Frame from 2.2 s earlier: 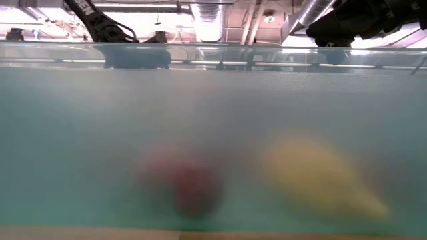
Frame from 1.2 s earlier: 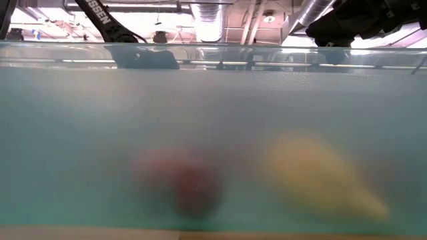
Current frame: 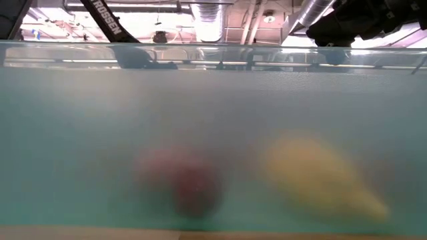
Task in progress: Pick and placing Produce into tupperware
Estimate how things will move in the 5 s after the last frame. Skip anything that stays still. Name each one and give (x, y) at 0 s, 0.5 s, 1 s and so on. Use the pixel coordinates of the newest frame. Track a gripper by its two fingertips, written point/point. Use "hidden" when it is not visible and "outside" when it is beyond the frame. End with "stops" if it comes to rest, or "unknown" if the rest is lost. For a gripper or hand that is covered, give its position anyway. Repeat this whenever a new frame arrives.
left gripper: (161, 137)/(181, 133) (163, 137)/(183, 133) (159, 132)/(181, 129) (155, 128)/(178, 125) (135, 121)/(161, 117) (123, 118)/(150, 115) (127, 123)/(154, 120) (133, 130)/(160, 127) (137, 141)/(164, 137) (139, 143)/(165, 140) (139, 143)/(165, 140)

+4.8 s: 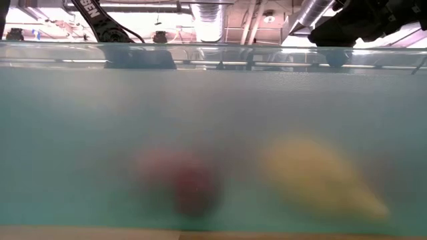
left gripper: (139, 143)/(165, 140) (140, 143)/(164, 140) (144, 143)/(160, 140) (144, 143)/(159, 140) (144, 143)/(158, 139) (140, 133)/(155, 129) (137, 115)/(152, 112) (143, 105)/(160, 101) (165, 103)/(182, 98) (190, 95)/(207, 89) (207, 92)/(225, 86)

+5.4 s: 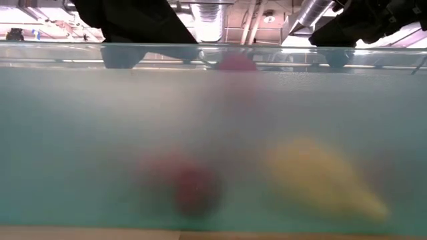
red radish: (236, 81) (228, 126) (233, 160) (240, 163) stops
left gripper: (220, 90)/(239, 83) (197, 77)/(223, 54) (155, 73)/(180, 54) (131, 77)/(151, 68) (128, 78)/(143, 71) (140, 76)/(154, 70) (149, 80)/(165, 74) (151, 88)/(169, 84) (152, 97)/(173, 93) (156, 97)/(178, 93) (160, 102)/(182, 98)

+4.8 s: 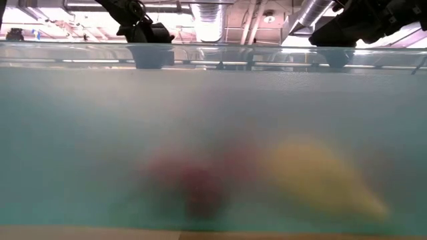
left gripper: (159, 97)/(180, 93) (163, 109)/(184, 106) (163, 117)/(185, 114) (159, 126)/(181, 122) (152, 134)/(173, 131) (146, 137)/(168, 133) (149, 138)/(170, 134) (140, 142)/(162, 139) (137, 146)/(159, 143) (137, 148)/(158, 145) (138, 150)/(158, 147)

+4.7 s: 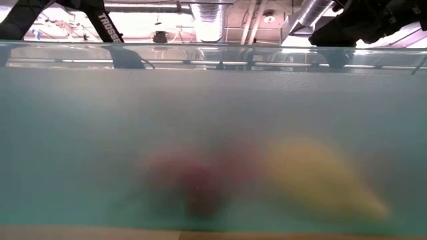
round brown produce: hidden hidden hidden hidden hidden hidden hidden (178, 41) (185, 21) (192, 1) hidden
left gripper: (137, 149)/(158, 145) (138, 151)/(158, 148) (141, 152)/(157, 149) (141, 152)/(156, 149) (141, 151)/(156, 147) (141, 139)/(155, 136) (156, 99)/(170, 95) (169, 54)/(183, 47) (177, 27)/(192, 18) (181, 8)/(199, 0) outside

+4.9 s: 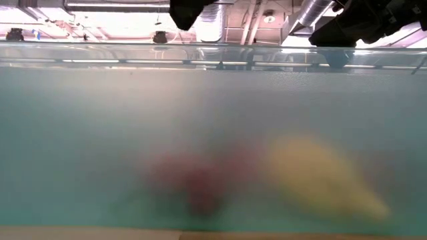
round brown produce: hidden (238, 8) (268, 79) (259, 117) (259, 120) (260, 148) (260, 155) stops
yellow corn cob: (319, 177) (319, 177) (319, 177) (319, 177) (319, 177) (348, 178) (355, 179) stops
left gripper: outside (230, 30)/(244, 0) (257, 85)/(287, 73) (244, 117)/(277, 110) (244, 120)/(279, 113) (243, 88)/(299, 73) (262, 28)/(290, 13) (208, 30)/(208, 1) (156, 29)/(142, 0) (134, 36)/(119, 7) (122, 40)/(106, 12)
right gripper: (309, 39)/(318, 45) (309, 39)/(318, 45) (309, 39)/(318, 45) (309, 39)/(318, 45) (309, 39)/(318, 45) (309, 39)/(318, 45) (309, 39)/(318, 45) (309, 39)/(318, 45) (309, 39)/(318, 45) (309, 39)/(318, 45) (316, 27)/(324, 35)

